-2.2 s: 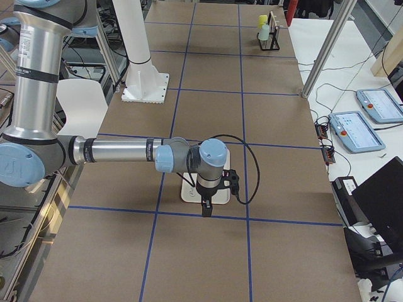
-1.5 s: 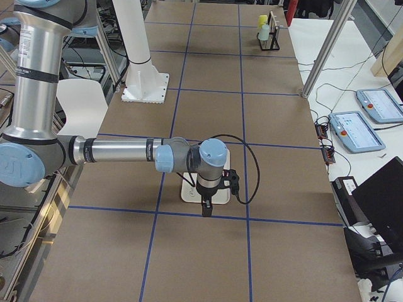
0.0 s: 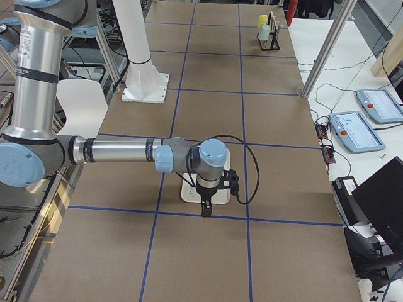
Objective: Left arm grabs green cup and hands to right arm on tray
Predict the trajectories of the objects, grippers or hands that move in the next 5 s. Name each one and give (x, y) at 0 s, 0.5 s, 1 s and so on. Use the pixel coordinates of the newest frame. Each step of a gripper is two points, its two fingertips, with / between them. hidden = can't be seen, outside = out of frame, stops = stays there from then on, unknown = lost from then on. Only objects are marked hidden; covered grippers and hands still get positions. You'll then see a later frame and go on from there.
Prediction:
robot's left gripper: outside (262, 4)/(259, 9) (265, 18)/(263, 25) (266, 23)/(264, 30) (265, 27)/(263, 33) (265, 27)/(263, 34) (265, 27)/(263, 34) (266, 26)/(264, 33) (266, 28)/(264, 33) (267, 26)/(265, 31) (268, 20)/(266, 25)

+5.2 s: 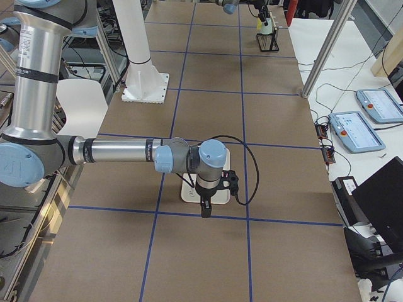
pale green cup: (266, 26) (267, 21) (268, 16) (262, 15) (250, 18) (241, 20) hidden hidden hidden hidden hidden
robot's left gripper: (269, 16)/(267, 21) (270, 10)/(269, 14) (269, 9)/(269, 10) (262, 15)/(262, 13) (252, 18)/(251, 11) (242, 21)/(240, 12) (241, 14)/(239, 3) (242, 9)/outside stops
robot's right gripper: (202, 193)/(204, 214) (204, 191)/(207, 212) (216, 181)/(223, 200) (231, 149)/(242, 167) (239, 102)/(248, 122) (246, 69)/(249, 90) (246, 47)/(246, 69) (243, 39)/(242, 60) (247, 19)/(246, 41) outside/(247, 23) outside/(240, 15)

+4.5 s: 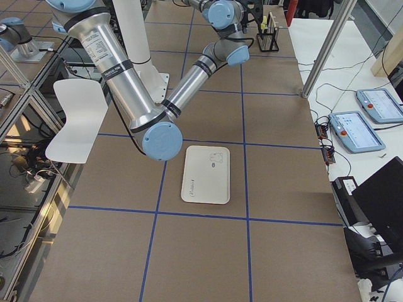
robot's left gripper: (241, 11)/outside (239, 10)/outside (236, 8)/outside (236, 10)/outside (234, 11)/outside (231, 11)/outside (228, 12)/outside stops
robot's right gripper: outside/(247, 24) outside/(240, 15) outside/(236, 11) outside/(235, 11) outside/(231, 12) outside/(228, 11) outside/(227, 8) outside/(228, 3) stops

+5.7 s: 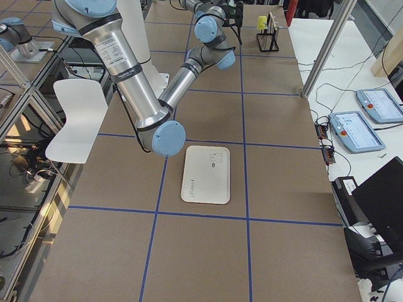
pale green cup: hidden hidden hidden (241, 44) (242, 77) (242, 110) (239, 133) (233, 150) (230, 156) (228, 156) (225, 157)
robot's left gripper: (228, 12)/outside (230, 16)/outside (232, 18)/outside (234, 22)/(233, 5) (239, 34)/(237, 24) (244, 39)/(243, 37) (245, 27)/(241, 30) (238, 12)/(234, 17) (230, 2)/(227, 7) outside/(216, 3) outside/(213, 2)
robot's right gripper: outside/(229, 3) outside/(229, 1) (232, 8)/(232, 9) (243, 32)/(243, 33) (251, 65)/(251, 66) (245, 105)/(245, 106) (238, 132)/(238, 133) (231, 147)/(232, 148) (230, 149)/(230, 150) (228, 148)/(228, 149) (224, 150)/(224, 151)

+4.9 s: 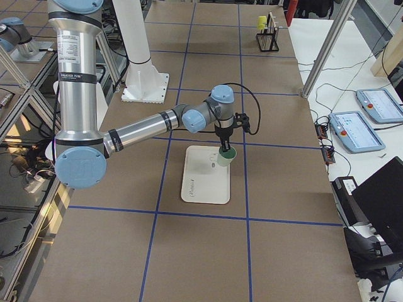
pale green cup: (226, 156) (222, 159) (218, 163) stops
robot's right gripper: (225, 150)/(225, 151) (220, 153)/(220, 154) (218, 156)/(218, 157) (219, 145)/(220, 155) (220, 145)/(225, 160) (220, 168)/(227, 186) (204, 193)/(209, 214) (198, 201)/(202, 223) stops

